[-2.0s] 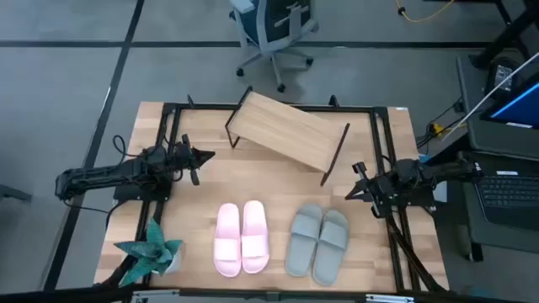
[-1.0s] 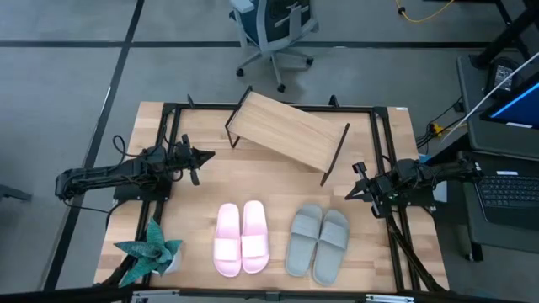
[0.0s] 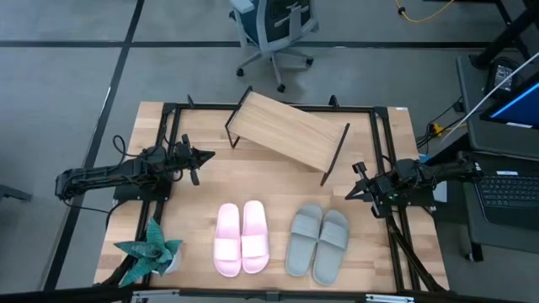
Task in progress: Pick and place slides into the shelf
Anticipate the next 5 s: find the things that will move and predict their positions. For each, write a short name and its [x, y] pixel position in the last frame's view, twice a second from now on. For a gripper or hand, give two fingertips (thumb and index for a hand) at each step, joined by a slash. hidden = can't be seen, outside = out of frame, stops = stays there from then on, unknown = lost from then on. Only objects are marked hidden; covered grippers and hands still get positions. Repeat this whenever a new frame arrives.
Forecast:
robot's left gripper: [216, 154]/[216, 154] [216, 154]/[216, 154] [216, 154]/[216, 154] [216, 154]/[216, 154] [216, 154]/[216, 154] [216, 154]/[216, 154] [216, 154]/[216, 154] [216, 154]/[216, 154] [216, 154]/[216, 154] [216, 156]/[216, 156] [215, 179]/[215, 179]

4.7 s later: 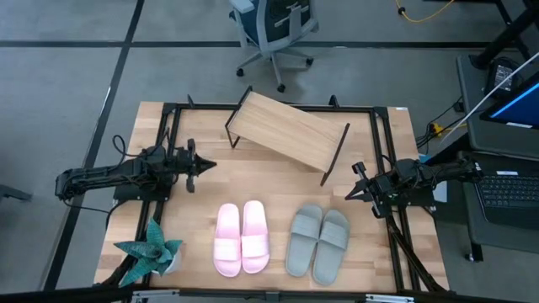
robot's left gripper: [217, 165]/[217, 165] [215, 179]/[215, 179] [214, 182]/[214, 182] [214, 182]/[214, 182] [214, 181]/[214, 181] [208, 180]/[208, 180] [211, 184]/[211, 184] [212, 187]/[212, 187] [217, 187]/[217, 187] [218, 204]/[218, 204] [214, 215]/[214, 215]
robot's right gripper: [346, 199]/[346, 199] [348, 202]/[348, 201] [349, 202]/[348, 201] [349, 201]/[349, 201] [351, 200]/[350, 199] [352, 197]/[352, 197] [342, 204]/[342, 203] [328, 208]/[328, 208] [322, 209]/[322, 209] stops

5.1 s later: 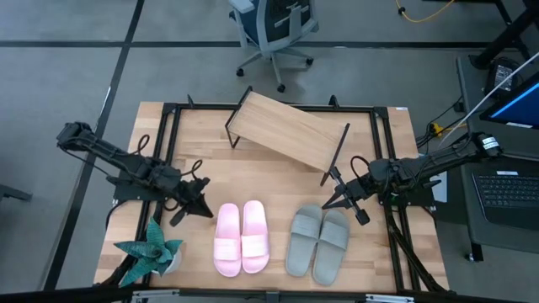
robot's left gripper: [213, 218]/[213, 218] [211, 220]/[211, 220] [212, 219]/[212, 219] [215, 225]/[215, 225] [223, 228]/[223, 228] [227, 225]/[224, 230] [225, 228]/[222, 234] [225, 237]/[222, 242] [228, 242]/[225, 248] [228, 242]/[225, 248] [229, 235]/[226, 241]

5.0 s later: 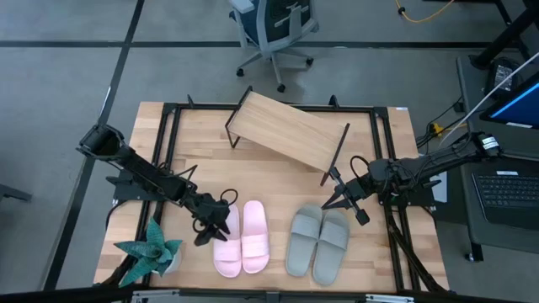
pink slide sandal: [227, 240] [227, 240] [227, 240] [227, 242] [227, 242] [227, 229] [228, 215] [230, 200] [232, 183] [235, 163] [243, 144]
robot's left gripper: [229, 235]/[226, 241] [227, 238]/[224, 243] [226, 240]/[222, 245] [223, 243]/[222, 245] [223, 242]/[223, 242] [224, 235]/[224, 235] [224, 220]/[224, 220] [227, 206]/[227, 206] [227, 191]/[227, 191] [228, 171]/[228, 171] [238, 150]/[238, 150]
robot's right gripper: [322, 209]/[322, 208] [322, 209]/[322, 208] [322, 210]/[322, 208] [322, 210]/[322, 208] [322, 209]/[322, 208] [322, 210]/[322, 209] [322, 210]/[322, 209] [322, 210]/[322, 209] [322, 210]/[322, 209] [320, 205]/[319, 204] [318, 199]/[317, 198]

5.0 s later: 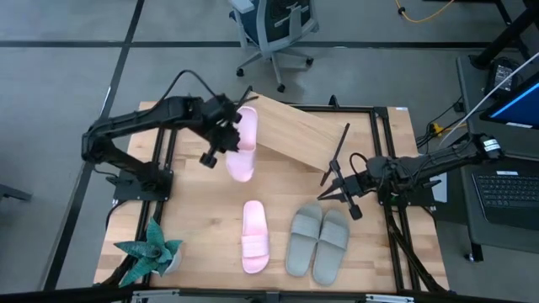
pink slide sandal: [243, 144] [250, 122] [249, 120] [250, 115] stops
human hand: outside outside outside [202, 301]/[197, 298] [206, 297]/[200, 295] [207, 296]/[201, 294] [208, 293]/[202, 290] [208, 290]/[204, 286] stops
robot's left gripper: [238, 150]/[238, 150] [245, 128]/[245, 128] [244, 120]/[244, 120] [245, 114]/[245, 114] [246, 111]/[246, 111] [247, 110]/[247, 110] [247, 108]/[247, 108] stops
robot's right gripper: [318, 199]/[317, 198] [315, 192]/[315, 191] stops

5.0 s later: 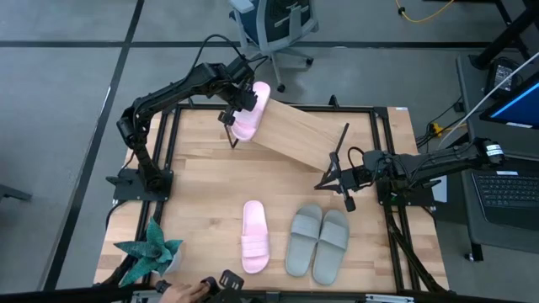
robot's left gripper: [246, 106]/[246, 106] [249, 103]/[249, 104] [250, 101]/[249, 105] [250, 96]/[248, 100] [253, 110]/[253, 110] [258, 140]/[258, 140] [261, 161]/[261, 161] [257, 179]/[257, 179] [259, 187]/[259, 187] [256, 198]/[256, 198] [246, 216]/[246, 216]
robot's right gripper: [314, 189]/[314, 188] [314, 189]/[314, 188] [314, 189]/[314, 188] [314, 189]/[314, 188] [314, 189]/[314, 188] [314, 188]/[314, 188] [315, 191]/[315, 190] [319, 202]/[318, 202] stops

